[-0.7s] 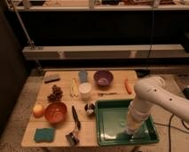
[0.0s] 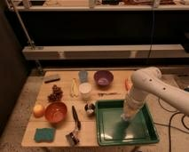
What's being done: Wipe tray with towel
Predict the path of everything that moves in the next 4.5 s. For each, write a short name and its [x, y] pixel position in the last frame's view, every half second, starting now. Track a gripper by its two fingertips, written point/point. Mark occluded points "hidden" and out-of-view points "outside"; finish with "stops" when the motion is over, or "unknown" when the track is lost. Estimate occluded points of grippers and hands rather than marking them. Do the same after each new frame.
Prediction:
small pale towel: [126, 117] [119, 119] [112, 122] [116, 127] [120, 133] [126, 134] [132, 130] [132, 123] [130, 115] [125, 112]
robot's right gripper: [126, 113]/[125, 112] [117, 112]/[117, 111] [112, 117]/[111, 116] [114, 122]/[113, 121] [119, 128]/[118, 127] [126, 130]/[125, 129] [131, 126]/[130, 124] [134, 118]/[133, 117] [130, 111]/[129, 110] [120, 108]/[120, 107]

